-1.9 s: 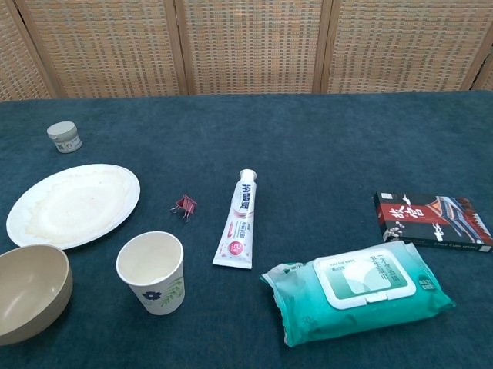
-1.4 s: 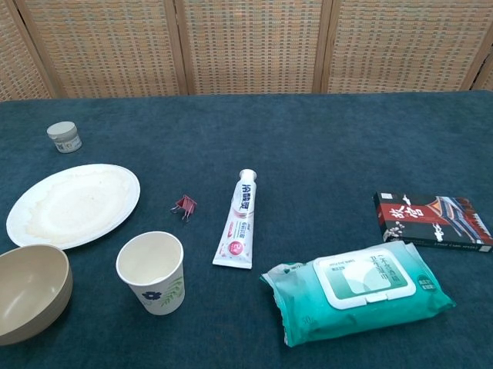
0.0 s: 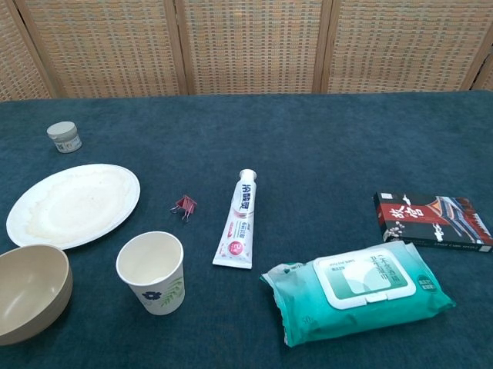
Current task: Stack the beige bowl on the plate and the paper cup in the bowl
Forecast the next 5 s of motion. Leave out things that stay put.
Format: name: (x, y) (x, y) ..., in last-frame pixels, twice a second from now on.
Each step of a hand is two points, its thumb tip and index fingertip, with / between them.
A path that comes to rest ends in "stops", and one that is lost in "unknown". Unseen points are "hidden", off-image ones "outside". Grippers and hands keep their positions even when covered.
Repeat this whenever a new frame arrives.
beige bowl: (20, 294) (20, 294) (20, 294) (20, 294) (25, 292) (26, 276) (15, 201) (25, 162) (55, 165) (75, 177) (78, 184)
left five-fingered robot hand: outside outside outside outside outside outside outside outside (35, 169)/(42, 167) (40, 177)/(47, 174) (45, 192)/(53, 188)

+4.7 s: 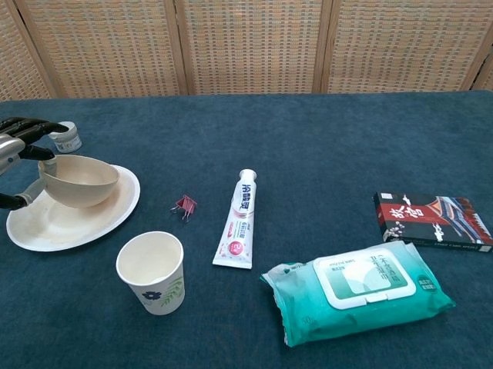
beige bowl: (79, 181) (78, 186) (72, 190) stops
white floral paper cup: (153, 272) (153, 272) (153, 272) (153, 272) (153, 272) (153, 272) (153, 272) (152, 267) (150, 244) (121, 198) (84, 142)
left five-fingered robot hand: (43, 182)/(51, 179) (46, 199)/(55, 194) (29, 214)/(46, 182) (44, 195)/(62, 159) (99, 228)/(118, 193) (102, 253)/(124, 221) (105, 272)/(125, 243) (120, 277)/(136, 253) (128, 265)/(133, 255) (106, 222)/(106, 216) (71, 162)/(71, 154)

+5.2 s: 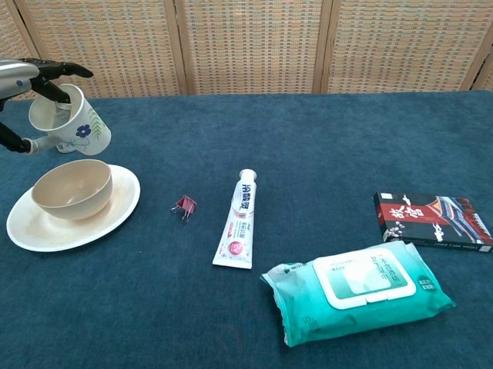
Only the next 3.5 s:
white floral paper cup: (70, 120) (46, 137) (47, 162) (57, 173) (70, 180) (73, 182) (66, 181) (65, 181)
left five-fingered robot hand: (59, 138)/(59, 130) (37, 154)/(38, 144) (37, 178)/(38, 169) (47, 188)/(49, 179) (59, 188)/(65, 177) (58, 165)/(75, 146) outside outside

